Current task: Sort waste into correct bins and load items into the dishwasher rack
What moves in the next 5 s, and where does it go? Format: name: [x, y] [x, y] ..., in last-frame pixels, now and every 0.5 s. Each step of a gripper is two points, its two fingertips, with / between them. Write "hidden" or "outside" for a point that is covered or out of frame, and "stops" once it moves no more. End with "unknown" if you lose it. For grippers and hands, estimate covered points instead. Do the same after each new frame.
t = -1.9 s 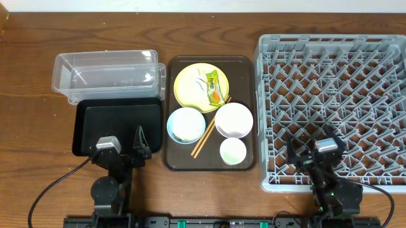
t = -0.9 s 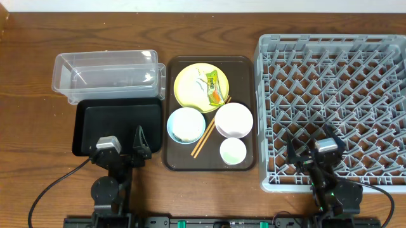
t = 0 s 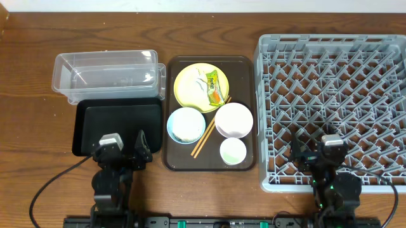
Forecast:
crumpled white tissue: [200, 84] [200, 84] [200, 84] [200, 84] hidden hidden hidden hidden [164, 50] hidden [133, 82]
robot's left gripper: [114, 136]/[143, 132] [113, 127]/[143, 121] [117, 111]/[149, 104] [130, 78]/[160, 72] [174, 65]/[202, 67] [192, 83]/[214, 86] [192, 84]/[204, 86] [198, 86]/[198, 86] [154, 53]/[155, 53] [129, 67]/[144, 60] [184, 72]/[199, 71]
robot's right gripper: [294, 132]/[328, 129] [301, 115]/[338, 113] [302, 111]/[339, 109] stops

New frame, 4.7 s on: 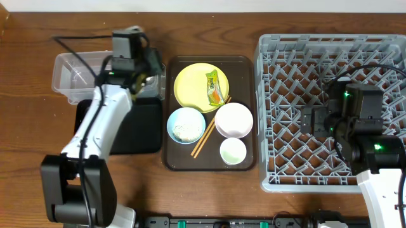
green snack wrapper: [215, 88] [215, 88] [216, 88] [186, 60] [140, 57] [130, 70] stops
light blue bowl: [186, 125] [186, 125] [186, 125] [186, 125] [186, 125] [186, 125] [186, 125] [186, 125] [185, 125] [184, 125] [156, 112]
white rice: [187, 129] [187, 129] [187, 129] [187, 129] [187, 129] [187, 129] [187, 129] [187, 129] [186, 129] [185, 129] [156, 117]
robot's left gripper: [150, 60]/[166, 56] [196, 83]/[211, 83] [211, 94]/[213, 94] [183, 67]/[184, 67] [120, 69]/[125, 64] [129, 75]/[140, 68] [179, 104]/[191, 103] [200, 123]/[211, 124] [205, 127]/[206, 127] [203, 126]/[204, 126] [174, 107]/[174, 107]

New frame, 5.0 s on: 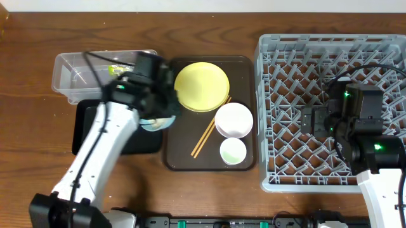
light blue bowl: [156, 112] [147, 117] [136, 117] [134, 116] [133, 114] [138, 109] [160, 117] [181, 127] hidden hidden hidden
white rice: [156, 117] [139, 127] [128, 136] stops
pale green cup: [233, 151] [233, 151] [233, 151] [233, 151] [233, 151] [233, 151] [233, 151] [233, 151] [233, 151] [233, 151] [224, 143]
robot's left gripper: [174, 107]/[174, 107] [148, 110]/[148, 110] [129, 110]/[129, 109] [126, 107]/[126, 107] [125, 106]/[125, 106] [123, 102]/[123, 102] [177, 109]/[177, 109] [198, 132]/[200, 133] [197, 125]/[211, 128] [215, 143]/[228, 148] [218, 152]/[219, 152]

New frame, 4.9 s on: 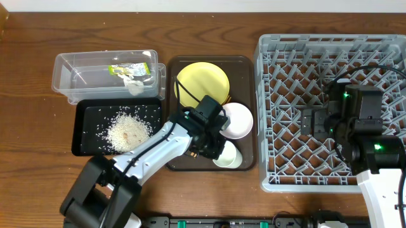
pale green cup: [227, 155] [214, 97] [232, 99] [234, 102] [236, 103] [237, 100] [262, 96] [312, 109] [336, 128] [324, 130] [319, 130]
robot's left gripper: [221, 153]/[221, 153] [207, 93]/[208, 93] [226, 101]/[226, 101] [230, 107]/[230, 107] [230, 108]/[230, 108] [230, 107]/[231, 106] [202, 101]/[212, 99] [153, 106]/[168, 103] [142, 108]/[159, 104] stops
robot's right gripper: [302, 113]/[339, 111] [290, 107]/[324, 102] [244, 120]/[255, 98] [237, 122]/[240, 94] [235, 120]/[236, 99] [235, 114]/[238, 98] [257, 107]/[269, 100] [319, 119]/[339, 123] [327, 129]/[347, 137] [317, 131]/[336, 138] [311, 121]/[335, 129]

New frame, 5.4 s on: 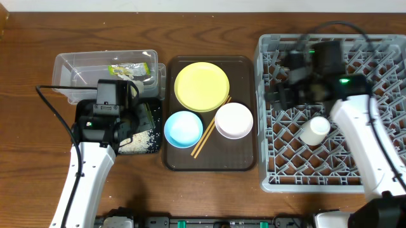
pale pink bowl: [233, 120] [233, 122] [232, 124] [248, 98] [269, 65] [283, 47] [287, 49] [291, 51] hidden [275, 75] [275, 75]
robot's left gripper: [134, 119]/[151, 114] [129, 121]/[147, 115] [129, 121]/[147, 115] [129, 121]/[147, 115] [129, 121]/[147, 115] [129, 121]/[147, 115] [129, 121]/[147, 115] [129, 121]/[147, 115] [128, 121]/[148, 115] [111, 134]/[132, 121] [106, 135]/[127, 121]
robot's right gripper: [262, 96]/[282, 89] [230, 113]/[244, 95] [237, 115]/[241, 110] [242, 113]/[242, 113] [279, 46]/[279, 46] [318, 41]/[318, 41] [317, 47]/[317, 47] [298, 60]/[302, 58] [272, 67]/[294, 58] [213, 98]/[231, 88] [193, 133]/[205, 124]

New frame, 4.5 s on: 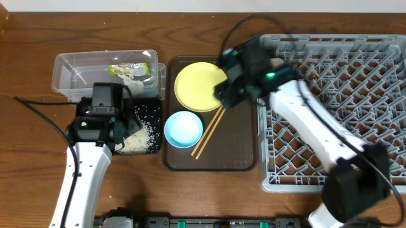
light blue bowl: [183, 129] [184, 134] [205, 102] hidden hidden [344, 63] [322, 67] hidden hidden hidden [317, 75]
wooden chopstick: [210, 125] [211, 126] [216, 129] [219, 130] stops
wooden chopstick: [213, 128] [214, 128] [219, 130] [222, 131] stops
robot's right gripper: [213, 98]/[231, 88] [193, 133]/[205, 124] [213, 107]/[213, 107] [323, 35]/[323, 35] [372, 45]/[372, 45] [351, 58]/[351, 58] [317, 63]/[328, 59] [298, 65]/[323, 60] [240, 90]/[259, 84] [222, 134]/[237, 130] [223, 135]/[238, 134]

